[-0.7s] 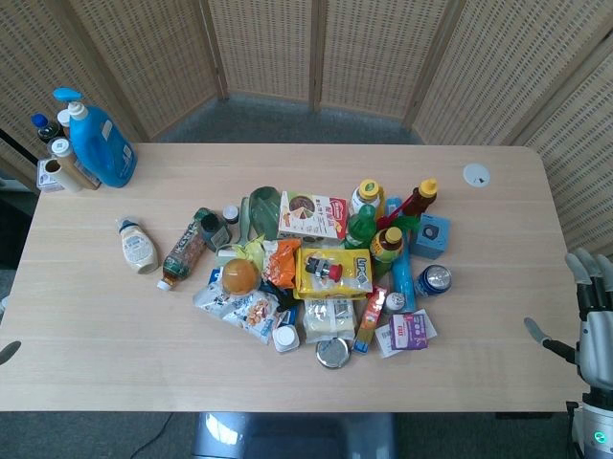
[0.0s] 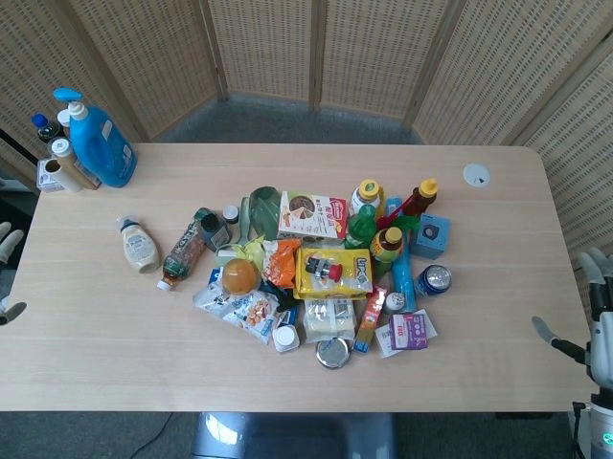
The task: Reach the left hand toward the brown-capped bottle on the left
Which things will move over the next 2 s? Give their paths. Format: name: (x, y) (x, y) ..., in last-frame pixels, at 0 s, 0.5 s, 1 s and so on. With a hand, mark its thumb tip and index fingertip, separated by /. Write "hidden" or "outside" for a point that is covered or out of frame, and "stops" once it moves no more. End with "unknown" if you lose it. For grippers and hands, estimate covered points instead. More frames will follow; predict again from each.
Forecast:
left robot hand: (24, 305)/(21, 232) (79, 266)/(112, 215) (127, 259)/(154, 224) (142, 264)/(166, 232) (141, 265)/(158, 243)
right robot hand: (534, 318)/(581, 254) (542, 314)/(589, 251) (548, 310)/(597, 249) stops

